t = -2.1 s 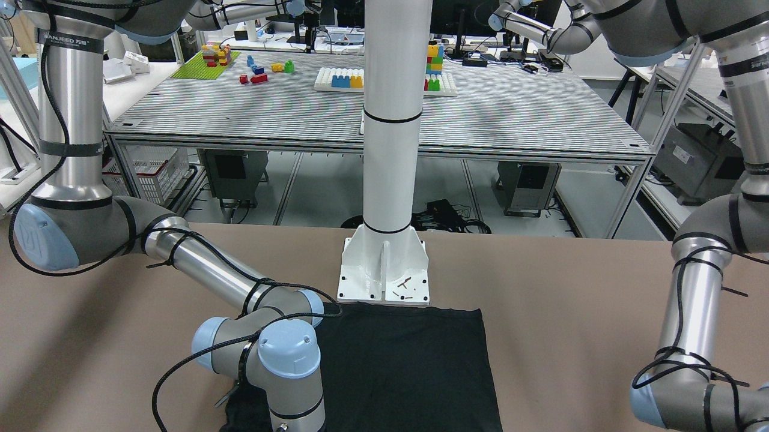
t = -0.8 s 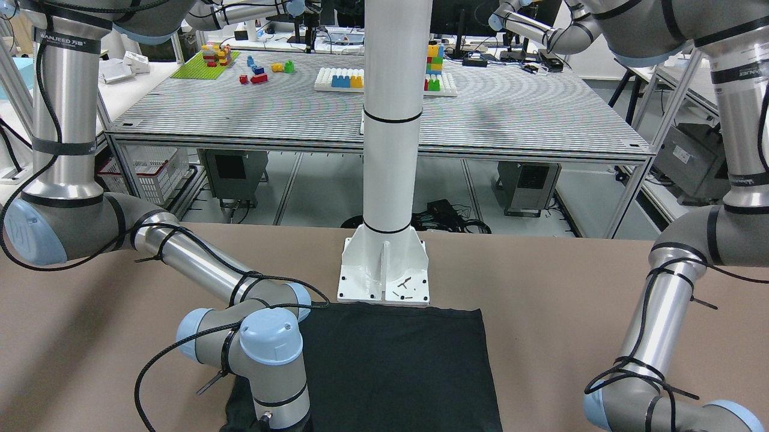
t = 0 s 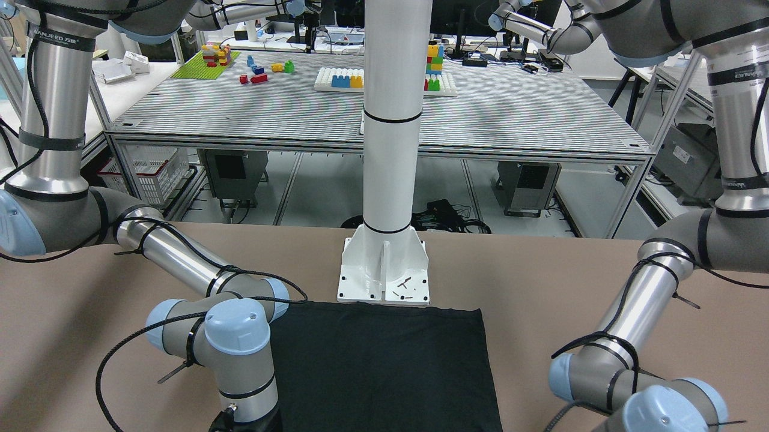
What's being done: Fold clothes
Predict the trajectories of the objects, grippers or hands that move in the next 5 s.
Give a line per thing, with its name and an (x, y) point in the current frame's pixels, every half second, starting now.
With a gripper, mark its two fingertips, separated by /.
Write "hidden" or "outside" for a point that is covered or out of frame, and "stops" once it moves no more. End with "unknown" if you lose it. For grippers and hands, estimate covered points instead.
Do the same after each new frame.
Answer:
left gripper: outside outside outside outside outside (238, 364)/(277, 378) (246, 324)/(272, 335) (253, 288)/(268, 297) (255, 292)/(271, 299) (257, 294)/(268, 299) (260, 296)/(266, 299)
right gripper: outside outside outside outside outside (427, 381)/(470, 387) (439, 361)/(478, 364) (449, 343)/(484, 341) (446, 336)/(482, 332) stops

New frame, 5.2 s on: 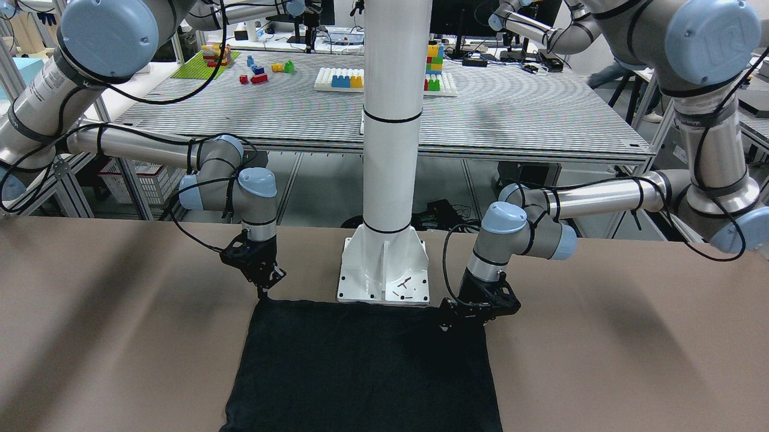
black T-shirt: (364, 371) (364, 371) (365, 371) (365, 371) (365, 371) (366, 369) (367, 368) (367, 367) (365, 386) (351, 405) (346, 417)
left gripper: (261, 298)/(264, 299) (263, 296)/(266, 298) (265, 295)/(269, 296) (267, 294)/(270, 295) (267, 294)/(270, 295) (268, 293)/(271, 294) (268, 292)/(272, 294) (267, 295)/(271, 297) (244, 343)/(249, 345) (186, 391)/(192, 394) (153, 418)/(159, 420)
right gripper: (445, 334)/(479, 330) (453, 326)/(481, 322) (461, 318)/(482, 315) (469, 311)/(483, 309) (477, 313)/(482, 313) (475, 311)/(480, 311) (474, 309)/(479, 309) (474, 311)/(478, 311) (491, 361)/(496, 361) (513, 400)/(518, 400) (525, 421)/(531, 421)

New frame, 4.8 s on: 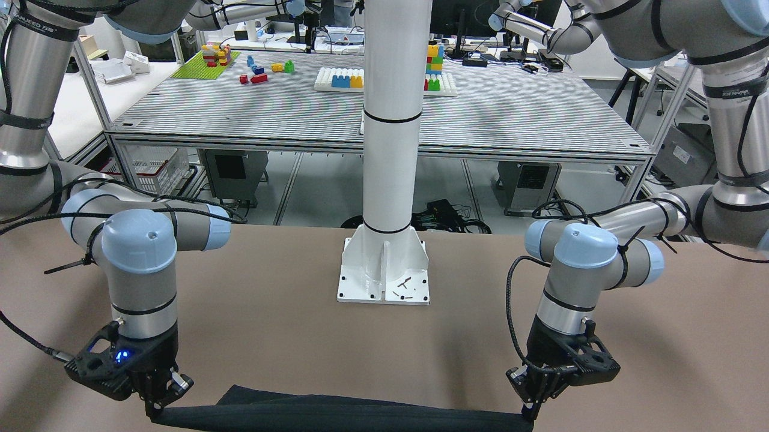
black T-shirt: (342, 415) (351, 418) (353, 422) (298, 425) (242, 429) (230, 430) (235, 430) (241, 431) (253, 423) (270, 410) (287, 397)
left gripper: (153, 418)/(159, 420) outside outside outside outside outside outside (214, 431)/(221, 431) (221, 409)/(228, 409) (234, 371)/(239, 370) (246, 333)/(251, 332)

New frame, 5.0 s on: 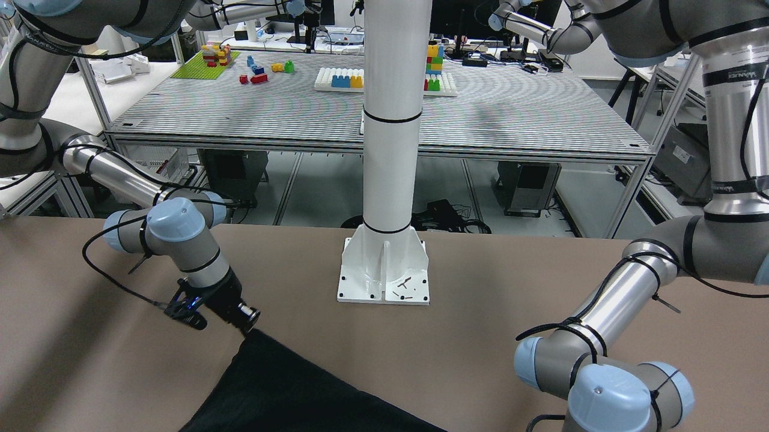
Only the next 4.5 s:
black T-shirt: (287, 397) (296, 387) (305, 376) (309, 372) (309, 372) (309, 372) (309, 372) (317, 373) (326, 375) (336, 377)
left gripper: (246, 332)/(251, 331) (275, 310)/(280, 308) (304, 287)/(309, 285) (314, 281)/(319, 278) (313, 284)/(319, 282) (315, 285)/(320, 283) (318, 285)/(323, 282) (310, 284)/(323, 283) (300, 284)/(322, 284) (289, 283)/(321, 286)
right gripper: outside outside (469, 431)/(524, 431) (463, 431)/(512, 431) (454, 431)/(492, 431) (454, 431)/(485, 431) (456, 431)/(483, 431) outside outside outside

